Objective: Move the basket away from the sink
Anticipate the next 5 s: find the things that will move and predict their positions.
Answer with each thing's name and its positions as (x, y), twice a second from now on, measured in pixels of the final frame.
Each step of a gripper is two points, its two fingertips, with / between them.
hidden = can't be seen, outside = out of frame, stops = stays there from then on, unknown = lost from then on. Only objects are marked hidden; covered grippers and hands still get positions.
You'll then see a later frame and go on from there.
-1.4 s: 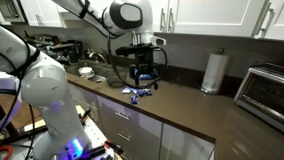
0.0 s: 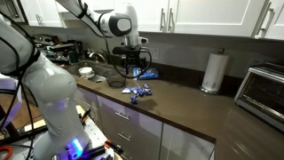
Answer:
black wire mesh basket: (116, 79) (116, 79) (116, 79) (116, 79) (116, 79) (116, 79) (115, 77) (115, 75) (132, 72) (148, 71) (157, 74)
gripper: (142, 75)/(128, 75) (140, 71)/(129, 69) (139, 73)/(128, 70) (129, 76)/(119, 74) (128, 77)/(118, 74) (126, 81)/(121, 79) (124, 80)/(124, 79) (125, 73)/(125, 73) (141, 67)/(141, 67) (159, 69)/(158, 68) (168, 74)/(168, 74)

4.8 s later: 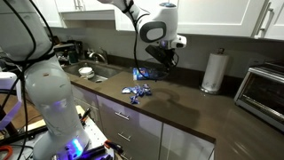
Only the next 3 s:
black wire mesh basket: (156, 72) (159, 77) (164, 85) (168, 90) (170, 92) stops
gripper: (167, 72)/(167, 71) (168, 76)/(168, 76) (172, 88)/(172, 88) (176, 94)/(176, 94) (179, 99)/(177, 97) (175, 96)/(169, 90) (162, 84)/(152, 79)

